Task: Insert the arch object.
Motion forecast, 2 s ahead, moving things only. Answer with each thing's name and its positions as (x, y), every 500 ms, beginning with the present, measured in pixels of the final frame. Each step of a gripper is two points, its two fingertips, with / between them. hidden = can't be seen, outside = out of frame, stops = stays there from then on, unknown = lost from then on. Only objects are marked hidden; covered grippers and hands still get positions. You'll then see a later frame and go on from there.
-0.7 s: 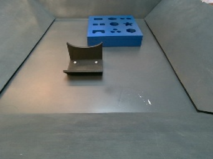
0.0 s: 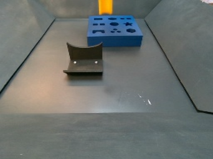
yellow arch block: (105, 2) (100, 14) (99, 18) (97, 21) (97, 27)
robot gripper: outside (92, 12)/(107, 12) (91, 16)/(106, 16) (89, 18)/(104, 18) (90, 25)/(104, 25)

